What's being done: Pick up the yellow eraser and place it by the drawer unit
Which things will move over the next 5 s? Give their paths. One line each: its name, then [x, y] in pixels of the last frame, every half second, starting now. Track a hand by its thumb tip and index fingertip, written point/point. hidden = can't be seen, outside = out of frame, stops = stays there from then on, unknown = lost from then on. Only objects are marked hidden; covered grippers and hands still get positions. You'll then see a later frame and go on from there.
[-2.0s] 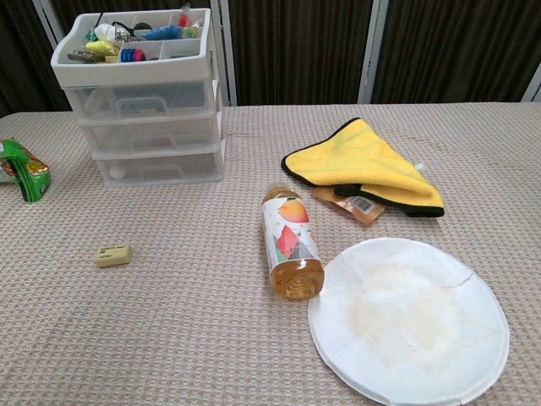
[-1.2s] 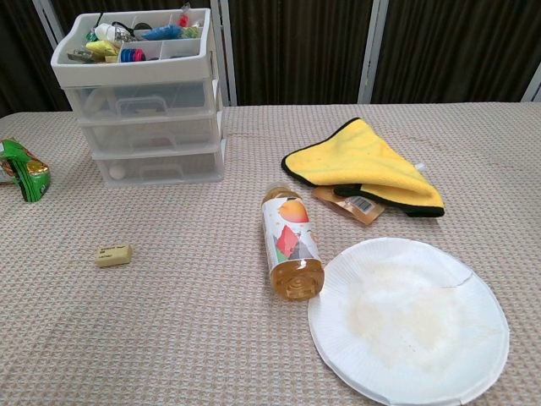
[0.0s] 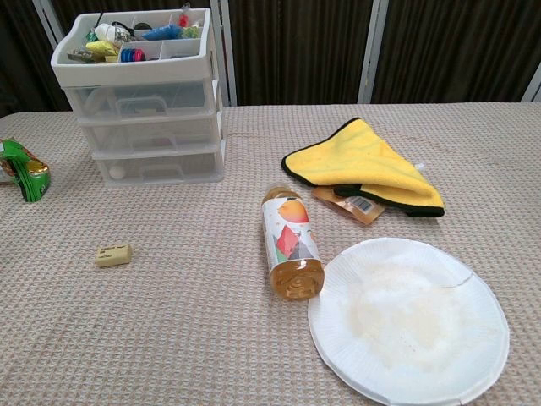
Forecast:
clear plastic drawer: [161, 159] [161, 159] [161, 159] [161, 159] [161, 159] [161, 159] [164, 158] [166, 161] [168, 168] stops
five-fingered robot hand: outside [74, 179]/[103, 162] [123, 180]/[143, 169] [139, 183]/[156, 174] [150, 183]/[163, 175] [160, 184]/[171, 176] [173, 182]/[185, 175] [178, 187]/[191, 180] [176, 196]/[193, 188] [173, 209]/[204, 208] [162, 188]/[195, 188]

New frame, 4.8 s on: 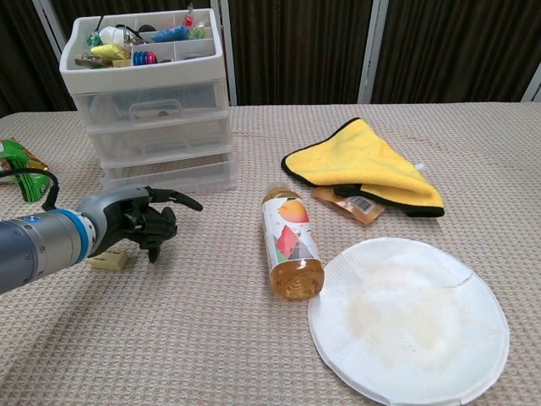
clear plastic drawer: [168, 171] [168, 171] [168, 170] [168, 169] [168, 169] [168, 173] [170, 179] [169, 189] stops
five-fingered robot hand: [167, 209]/[201, 208] [154, 156]/[185, 157] [142, 160]/[169, 162] [131, 162]/[156, 166] [128, 160]/[153, 164] [124, 170]/[148, 177] [125, 183]/[150, 194] [119, 197]/[147, 208] [121, 200]/[152, 205] [122, 223]/[150, 197] [104, 244]/[125, 209]

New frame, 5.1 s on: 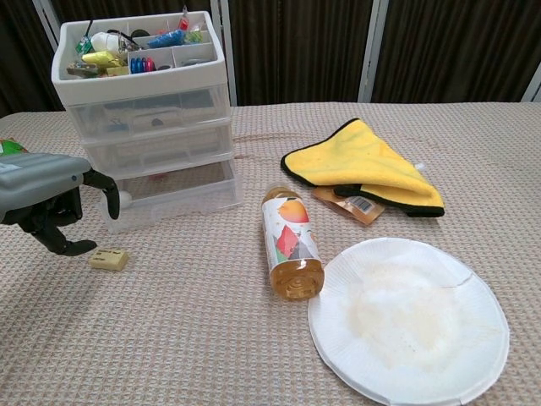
yellow eraser: [108, 260] [108, 260] [108, 260] [108, 262] [115, 260] [142, 202] [151, 179] [157, 188] [155, 191] [159, 195] [161, 197]
five-fingered robot hand: [95, 245]/[114, 217] [89, 260]/[107, 235] [91, 266]/[109, 241] [100, 269]/[113, 251] [110, 266]/[122, 249] [136, 209]/[148, 191] [145, 186]/[156, 170] [151, 194]/[161, 179] [139, 195]/[150, 178] [139, 197]/[152, 179] [132, 189]/[150, 206]

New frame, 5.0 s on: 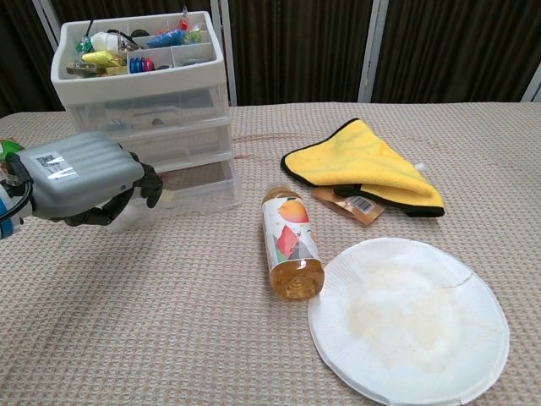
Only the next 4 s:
yellow eraser: [161, 197] hidden hidden [159, 197] [158, 193] [157, 181] stops
clear plastic drawer: [167, 189] [167, 189] [167, 189] [166, 188] [166, 184] [165, 173] stops
five-fingered robot hand: [132, 189]/[150, 206] [135, 228]/[151, 236] [137, 239]/[146, 248] [137, 241]/[147, 253] [132, 238]/[141, 248] [117, 221]/[127, 232] [101, 214]/[111, 225] [89, 210]/[105, 215] [85, 202]/[123, 190]

